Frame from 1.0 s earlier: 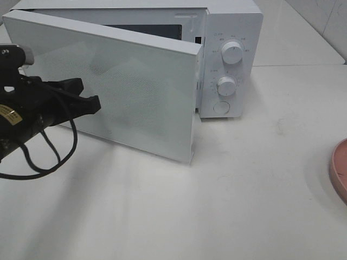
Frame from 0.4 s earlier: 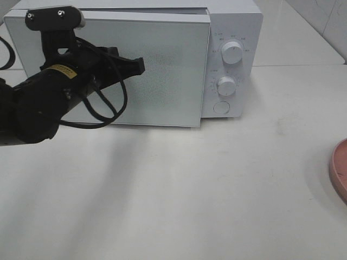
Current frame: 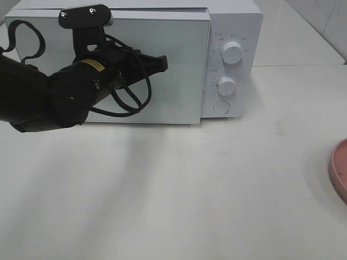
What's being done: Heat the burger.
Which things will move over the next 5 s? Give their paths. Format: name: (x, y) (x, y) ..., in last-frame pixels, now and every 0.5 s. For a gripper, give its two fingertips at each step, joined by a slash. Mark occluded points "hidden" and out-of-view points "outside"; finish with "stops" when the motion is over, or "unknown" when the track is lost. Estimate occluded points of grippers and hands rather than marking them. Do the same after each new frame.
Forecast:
black robot gripper: (166, 67)/(165, 58) (182, 69)/(182, 61) (183, 66)/(182, 57) (182, 126)/(186, 119) (152, 164)/(159, 156) (93, 149)/(100, 140) outside outside outside outside outside

